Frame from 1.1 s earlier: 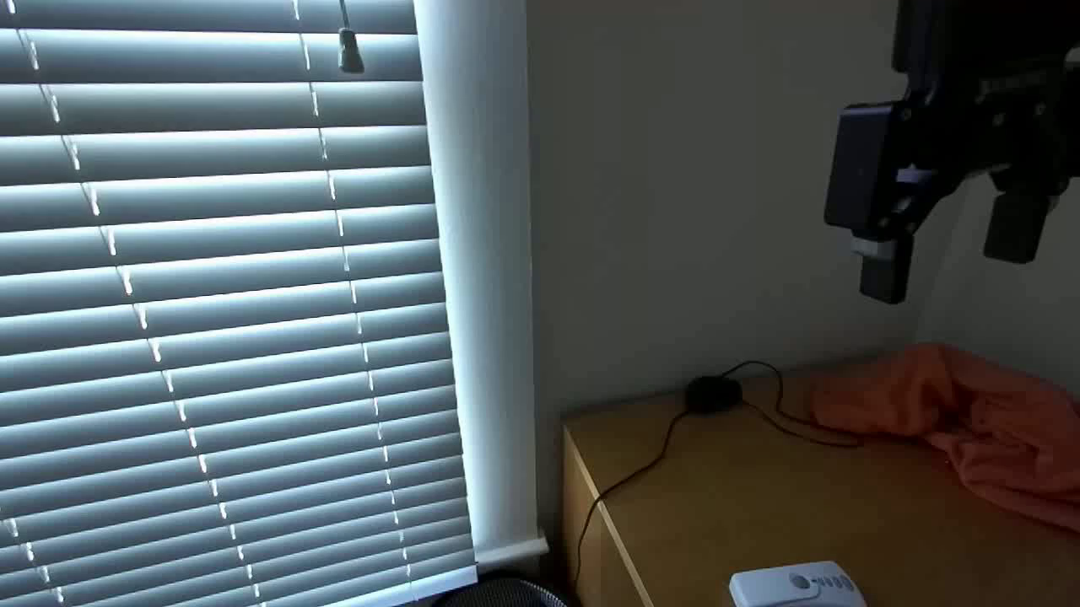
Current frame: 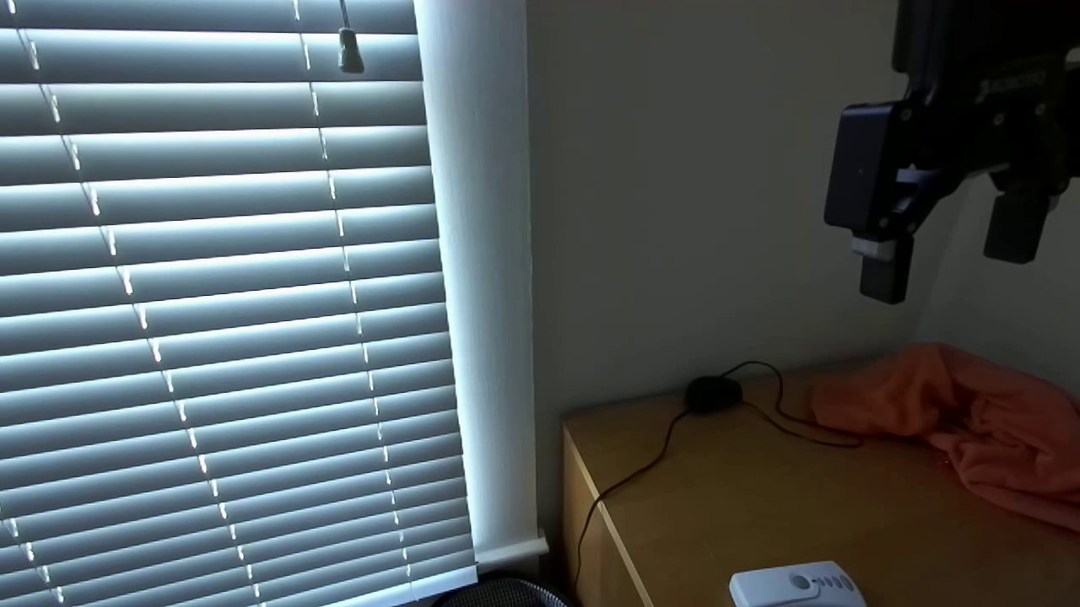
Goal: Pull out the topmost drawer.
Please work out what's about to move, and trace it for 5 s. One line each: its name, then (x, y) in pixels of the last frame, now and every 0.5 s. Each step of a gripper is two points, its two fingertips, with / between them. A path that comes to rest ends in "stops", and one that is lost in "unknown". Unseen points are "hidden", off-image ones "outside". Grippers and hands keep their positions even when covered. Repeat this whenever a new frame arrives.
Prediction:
gripper: (1003, 262)/(885, 298) (1019, 288)/(891, 321) (1056, 401)/(920, 420) outside/(970, 492) outside/(985, 503) outside/(1075, 565) outside outside outside outside outside

